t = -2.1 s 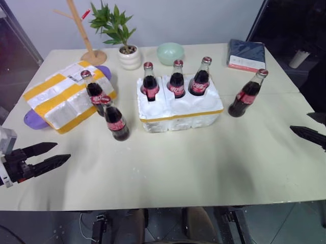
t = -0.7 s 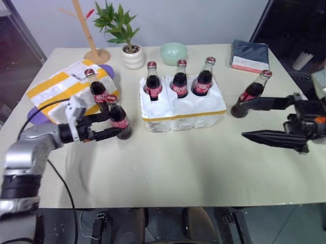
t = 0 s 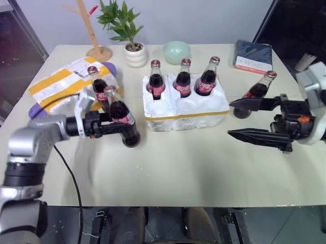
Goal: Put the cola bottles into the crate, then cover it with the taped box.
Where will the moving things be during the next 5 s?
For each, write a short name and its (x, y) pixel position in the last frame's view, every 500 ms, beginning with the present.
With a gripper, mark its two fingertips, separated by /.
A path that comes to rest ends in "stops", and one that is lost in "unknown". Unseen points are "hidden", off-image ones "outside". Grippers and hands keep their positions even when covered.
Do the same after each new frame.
glass cola bottle: (123, 119) (171, 67) (188, 94) (189, 98) (189, 98) (191, 98) (193, 98) (191, 98) stops
glass cola bottle: (101, 91) (103, 91) (101, 91) (103, 91) (106, 91) (109, 91) (120, 76) (144, 62) (155, 78) (155, 91) (159, 99)
left gripper: (124, 116)/(132, 127) (175, 66)/(182, 78) (185, 92)/(190, 104) (143, 79)/(154, 95) (93, 90)/(110, 100) (103, 92)/(118, 103) (119, 77)/(132, 85) (149, 62)/(158, 72) (160, 77)/(167, 90) (161, 90)/(168, 105) (164, 85)/(169, 105)
right gripper: (229, 104)/(227, 132) (231, 104)/(226, 128) (233, 106)/(226, 128) (228, 104)/(220, 125) (230, 100)/(223, 123) (232, 95)/(224, 119) (235, 95)/(226, 118) (242, 98)/(231, 119) (247, 99)/(234, 118) (247, 99)/(233, 118) (263, 101)/(245, 114)

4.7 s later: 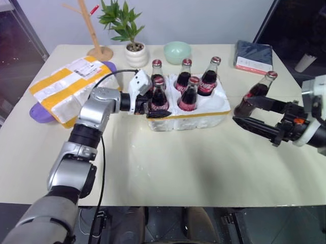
glass cola bottle: (159, 99) (159, 99) (158, 99) (158, 99) (155, 99) (152, 100) (153, 100) (156, 99) (157, 99) stops
glass cola bottle: (254, 97) (254, 97) (255, 96) (256, 95) (245, 89) (216, 90) (209, 94) (212, 95) (213, 96) stops
white foam box with yellow tape: (75, 91) (75, 91) (74, 92) (73, 92) (70, 94) (67, 94) (68, 94) (71, 93) (74, 91) (72, 85) (83, 42)
left gripper: (165, 97)/(172, 113) (164, 76)/(167, 99) (168, 78)/(173, 101) (173, 80)/(179, 103) (165, 80)/(173, 102) (157, 79)/(166, 99) (121, 89)/(134, 108) (70, 105)/(90, 121) (34, 112)/(55, 125) (30, 104)/(48, 113) (32, 58)/(48, 69)
right gripper: (246, 100)/(232, 118) (275, 102)/(253, 111) (269, 97)/(248, 105) (264, 92)/(242, 99) (246, 88)/(229, 95) (213, 91)/(201, 100) (217, 87)/(205, 103) (234, 83)/(226, 103) (250, 78)/(243, 103) (259, 81)/(250, 105) (267, 87)/(255, 108)

